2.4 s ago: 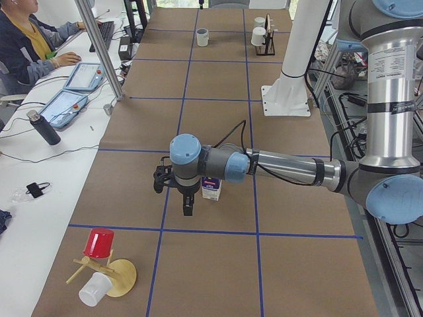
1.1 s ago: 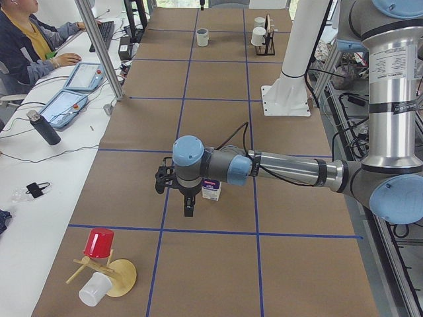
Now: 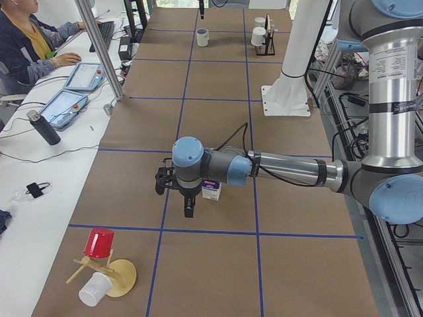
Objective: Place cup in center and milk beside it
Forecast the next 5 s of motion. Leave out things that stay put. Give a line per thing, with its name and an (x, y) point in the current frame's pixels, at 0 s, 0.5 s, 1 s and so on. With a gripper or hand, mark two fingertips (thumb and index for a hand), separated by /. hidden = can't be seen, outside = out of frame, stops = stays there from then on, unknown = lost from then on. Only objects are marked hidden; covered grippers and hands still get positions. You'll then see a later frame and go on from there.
white mug: (202, 38) (202, 38) (201, 38) (200, 38) (200, 50) (200, 63) (200, 77) (198, 85) (197, 90) stops
hand on the left: (73, 55)/(81, 57) (73, 55)/(81, 57) (73, 55)/(81, 57) (73, 55)/(81, 57) (72, 52)/(80, 54) (72, 49)/(79, 51) (72, 46)/(78, 47) (78, 45)/(85, 46) (87, 45)/(94, 46) (81, 42)/(87, 44) (76, 43)/(83, 45)
robot's right gripper: (201, 20)/(201, 15) (200, 30)/(200, 25) (200, 34)/(199, 30) (198, 32)/(198, 32) (197, 34)/(197, 34) (193, 53)/(194, 53) (199, 71)/(199, 71) (200, 79)/(200, 79) (198, 84)/(199, 83) stops

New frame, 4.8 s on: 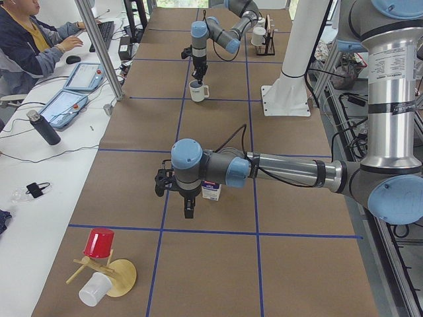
hand on the left: (77, 41)/(83, 42) (75, 47)/(82, 49) (73, 53)/(81, 56) (72, 55)/(81, 57) (72, 55)/(80, 57) (63, 46)/(71, 46) (55, 37)/(62, 34) (47, 30)/(54, 24) (45, 29)/(52, 24) (46, 32)/(53, 27) (51, 38)/(58, 35)
hand on the right: (93, 26)/(101, 23) (93, 26)/(101, 23) (93, 26)/(101, 23) (93, 26)/(101, 23) (93, 26)/(101, 23) (76, 28)/(79, 25) (59, 29)/(58, 26) (45, 30)/(41, 28) (44, 31)/(40, 29) (48, 29)/(45, 27) (58, 24)/(59, 22)
robot's left gripper: (190, 215)/(192, 192) (189, 214)/(191, 191) (185, 206)/(187, 184) (192, 180)/(185, 162) (206, 174)/(191, 161) (220, 179)/(203, 167) (216, 179)/(198, 169) (217, 181)/(198, 171) (217, 182)/(199, 172) (220, 184)/(201, 174) (221, 184)/(202, 175)
robot's right gripper: (199, 85)/(200, 84) (198, 86)/(201, 82) (193, 79)/(201, 73) (195, 58)/(201, 53) (196, 52)/(201, 46) (195, 50)/(200, 44) stops

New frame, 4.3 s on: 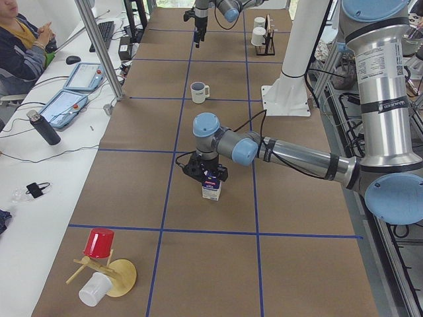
blue and white milk carton: (211, 182) (211, 182) (211, 182) (207, 174) (198, 156) (189, 139) (182, 119) (178, 106) (178, 100) (179, 94) (179, 93)
hand on the left: (44, 29)/(51, 23) (49, 35)/(56, 31) (54, 41)/(61, 39) (59, 47)/(66, 46) (65, 50)/(72, 51) (70, 54)/(78, 56) stops
hand on the right: (44, 31)/(39, 29) (53, 26)/(52, 24) (63, 22)/(65, 20) (72, 20)/(77, 18) (80, 23)/(86, 21) (87, 26)/(95, 23) (92, 27)/(100, 23) stops
robot's left gripper: (218, 183)/(200, 173) (220, 185)/(202, 175) (221, 183)/(203, 174) (221, 184)/(204, 175) (216, 178)/(203, 171) (200, 148)/(187, 142) (185, 111)/(173, 107) (179, 91)/(167, 89) (179, 86)/(169, 84) (183, 88)/(173, 86) (184, 89)/(174, 87)
robot's right gripper: (197, 49)/(201, 42) (197, 49)/(201, 42) (197, 49)/(201, 42) (197, 49)/(201, 42) (196, 46)/(201, 40) (198, 35)/(202, 29) (202, 21)/(204, 14) (206, 15)/(209, 9) stops

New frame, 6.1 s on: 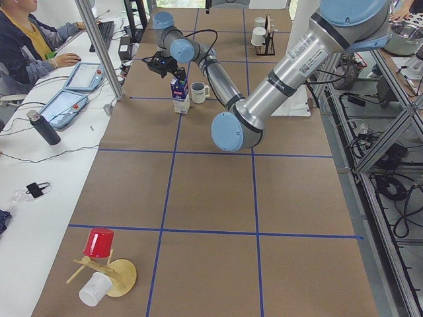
robot's left gripper: (180, 85)/(165, 79) (171, 112)/(162, 100) (163, 150)/(167, 135) (176, 190)/(185, 172) (192, 202)/(200, 183) (192, 197)/(200, 177) (191, 196)/(196, 175) (192, 209)/(197, 188) (194, 212)/(199, 191) (196, 205)/(199, 184) (197, 203)/(200, 182)

